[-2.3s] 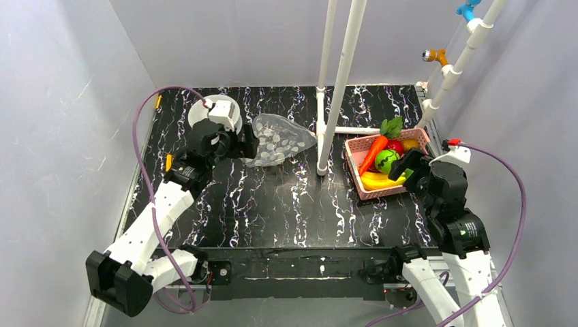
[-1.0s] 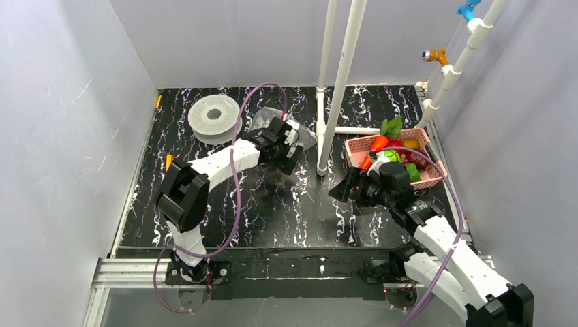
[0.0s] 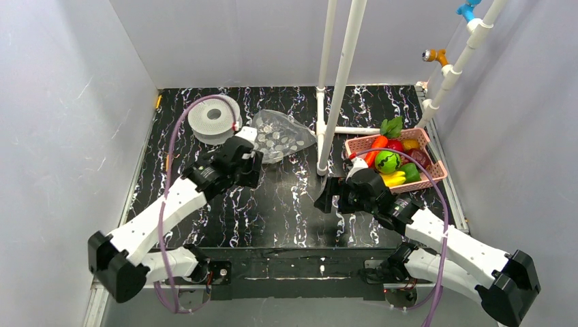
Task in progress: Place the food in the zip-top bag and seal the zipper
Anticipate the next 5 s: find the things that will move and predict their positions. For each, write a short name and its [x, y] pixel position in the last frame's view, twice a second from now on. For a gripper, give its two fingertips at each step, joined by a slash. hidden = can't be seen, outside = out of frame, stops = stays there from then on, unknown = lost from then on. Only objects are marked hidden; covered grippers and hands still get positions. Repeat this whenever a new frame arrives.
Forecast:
clear dotted zip-top bag: [279, 136] [272, 147] [265, 158] [256, 172] [263, 194] [269, 215] [266, 217] [264, 217] [267, 214] [271, 211] [272, 213]
robot's left gripper: [241, 170]/[256, 174] [256, 153]/[282, 153] [266, 155]/[278, 154] [238, 177]/[238, 177] [238, 206]/[251, 208] [262, 202]/[281, 206] [278, 209]/[300, 216] [283, 218]/[291, 220] [287, 213]/[287, 213] [283, 219]/[283, 219] [281, 221]/[281, 221]
robot's right gripper: [315, 203]/[337, 202] [320, 198]/[341, 196] [326, 199]/[349, 197] [319, 202]/[341, 200] [312, 205]/[333, 203] [313, 212]/[332, 211] [323, 209]/[343, 212] [323, 214]/[344, 217] [316, 212]/[334, 215] [304, 203]/[316, 205] [299, 210]/[304, 210]

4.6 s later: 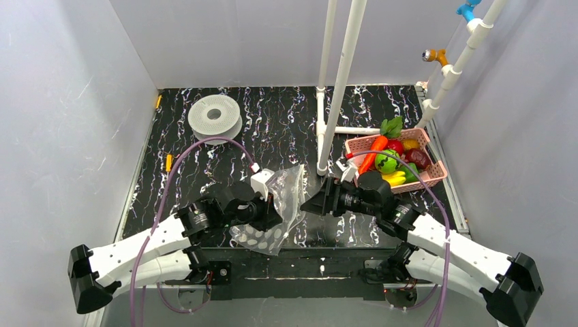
clear dotted zip-top bag: [272, 210] [272, 213] [279, 206] [284, 201] [283, 201] [280, 201] [277, 202] [276, 194] [266, 188] [243, 193] [247, 190]
robot's left gripper: [283, 220]/[283, 220] [281, 221]/[281, 221] [270, 207]/[286, 219] [268, 177]/[290, 184] [270, 176]/[295, 183] [277, 177]/[289, 180] [274, 180]/[289, 183] [268, 186]/[274, 187] [246, 181]/[246, 181] [237, 179]/[237, 179] [253, 174]/[253, 174]
robot's right gripper: [301, 206]/[312, 207] [299, 210]/[304, 210] [294, 208]/[294, 208] [289, 196]/[289, 196] [287, 198]/[287, 198] [287, 198]/[287, 198] [281, 201]/[281, 201] [280, 193]/[280, 193] [283, 191]/[283, 191] [273, 197]/[274, 197] [276, 195]/[292, 193]

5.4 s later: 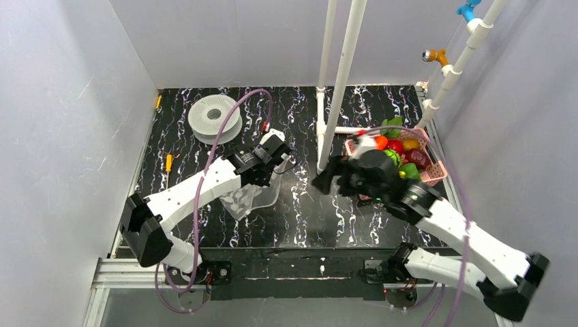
clear dotted zip-top bag: [253, 187] [264, 174] [269, 171] [268, 174] [269, 174] [271, 174] stops
small green toy watermelon: [387, 162] [387, 162] [387, 162] [387, 162] [380, 165] [345, 170] [311, 176] [296, 175] [301, 169] [297, 172] [285, 173]
robot's left gripper: [258, 176]/[258, 176] [274, 149]/[274, 149] [274, 163]/[274, 163] [280, 166]/[280, 166] [281, 168]/[281, 168] [284, 168]/[284, 168] [289, 170]/[289, 170] [288, 166]/[288, 166] [291, 167]/[291, 167] stops
robot's right gripper: [313, 180]/[336, 180] [369, 160]/[393, 173] [376, 157]/[402, 167] [375, 159]/[401, 167] [377, 162]/[398, 168] [354, 165]/[375, 168] [293, 189]/[308, 183] [290, 181]/[306, 176] [294, 173]/[312, 172] [288, 179]/[305, 173] [286, 178]/[305, 171]

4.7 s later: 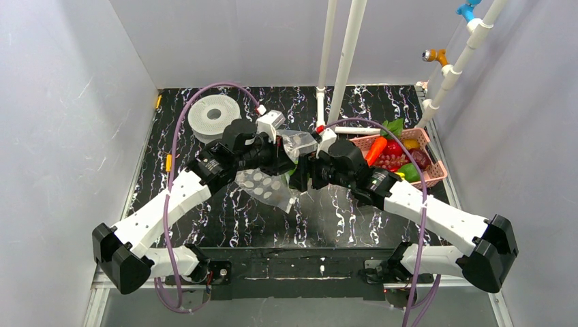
clear dotted zip-top bag: [274, 172] [276, 176] [288, 174] [278, 172] [268, 170] stops
small green toy watermelon: [294, 173] [278, 173] [292, 177] [277, 178] [262, 179] [259, 179] stops
robot's left gripper: [296, 165]/[296, 165] [294, 165]/[294, 165] [290, 163]/[290, 163] [285, 161]/[285, 161] [270, 152]/[270, 152] [270, 161]/[270, 161] stops
robot's right gripper: [288, 179]/[305, 173] [288, 178]/[307, 171] [307, 172]/[327, 169] [298, 164]/[306, 163] [286, 163]/[292, 163] [305, 164]/[322, 163] [367, 155]/[388, 167] [360, 156]/[377, 170] [367, 146]/[387, 159] [378, 129]/[399, 141] [387, 129]/[394, 132]

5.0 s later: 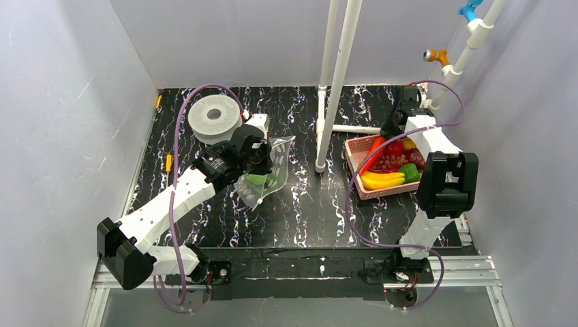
orange toy carrot with green leaves: [378, 147] [379, 147] [406, 122] [370, 152] [360, 159] [362, 157] [364, 157] [362, 158] [371, 151] [371, 162] [369, 169]
yellow toy bananas: [383, 180] [383, 180] [381, 179] [386, 185] [389, 188] [391, 188] stops
robot's right gripper: [387, 130]/[394, 133] [392, 130]/[392, 130] [409, 101]/[409, 101] [355, 133]/[355, 133] [348, 166]/[365, 163] [362, 152]/[373, 176] [379, 155]/[377, 179] [375, 159]/[373, 171] [393, 144]/[396, 155] [377, 150]/[386, 156] [365, 158]/[384, 167]

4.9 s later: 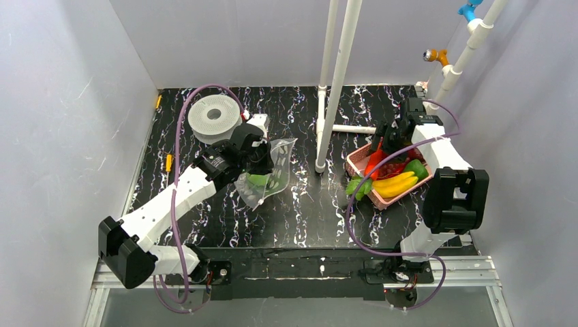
orange toy carrot with green leaves: [369, 169] [369, 172] [369, 172] [367, 175] [349, 190] [314, 208] [300, 201] [287, 182] [280, 179] stops
robot's right gripper: [367, 154]/[385, 162] [364, 170]/[380, 181] [365, 168]/[375, 177] [370, 167]/[381, 174] [350, 184]/[358, 190] [311, 207]/[317, 210] [291, 200]/[300, 205] [282, 180]/[292, 185] [276, 169]/[296, 174] [280, 182]/[296, 182] [279, 187]/[282, 187]

